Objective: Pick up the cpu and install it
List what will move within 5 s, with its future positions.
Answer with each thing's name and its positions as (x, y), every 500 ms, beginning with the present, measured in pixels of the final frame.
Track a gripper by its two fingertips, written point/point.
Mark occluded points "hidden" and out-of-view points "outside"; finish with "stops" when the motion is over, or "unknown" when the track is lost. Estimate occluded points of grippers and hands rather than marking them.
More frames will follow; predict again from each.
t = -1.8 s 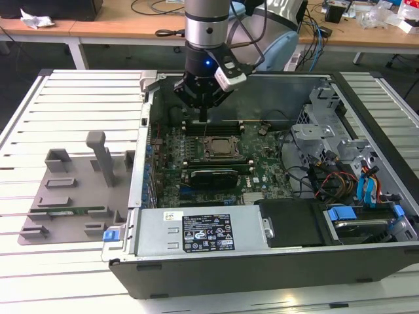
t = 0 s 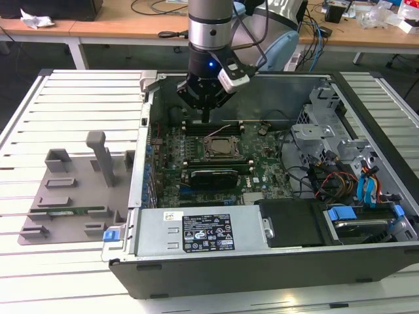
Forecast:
gripper: (205, 125)/(205, 125) (205, 126)/(204, 126) (205, 128)/(204, 128) (204, 130)/(204, 130) (206, 131)/(206, 131) (208, 130)/(208, 130) (211, 131)/(211, 131) (214, 132)/(213, 132) (219, 134)/(218, 134) (221, 135)/(221, 135) (223, 136)/(223, 136)

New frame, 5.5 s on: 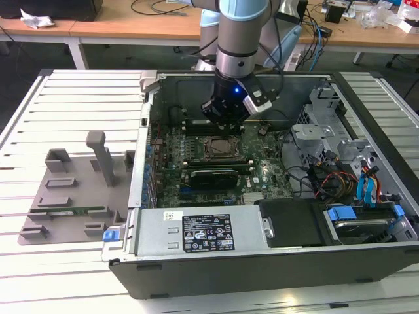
gripper: (225, 137)/(224, 137) (226, 138)/(226, 138) (227, 138)/(227, 138) (228, 137)/(228, 137) (228, 137)/(228, 137) (228, 139)/(228, 139) (228, 139)/(227, 139) (228, 138)/(227, 138) (228, 139)/(228, 139) (229, 145)/(229, 145) (231, 144)/(230, 144)

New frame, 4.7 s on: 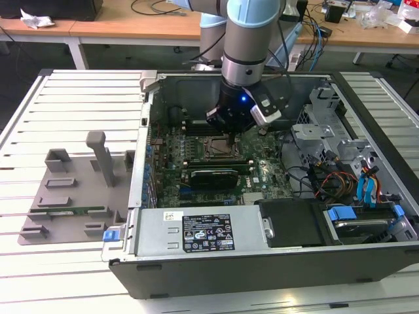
gripper: (230, 145)/(230, 145) (231, 143)/(231, 143) (233, 139)/(232, 139) (233, 139)/(232, 139) (233, 139)/(232, 139) (234, 145)/(234, 145) (234, 152)/(234, 152) (223, 154)/(222, 154) (215, 157)/(215, 157) (212, 160)/(211, 160) (206, 163)/(206, 163)

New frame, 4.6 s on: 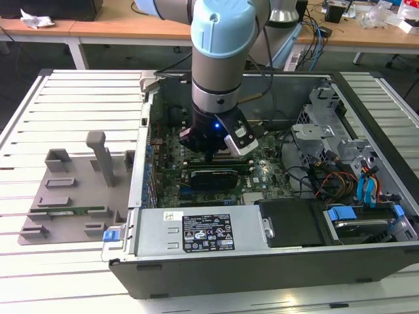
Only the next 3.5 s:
gripper: (211, 161)/(211, 161) (206, 163)/(205, 163) (203, 162)/(203, 162) (203, 162)/(202, 162) (203, 160)/(203, 160) (216, 159)/(215, 159) (219, 152)/(219, 152) (222, 142)/(222, 142)

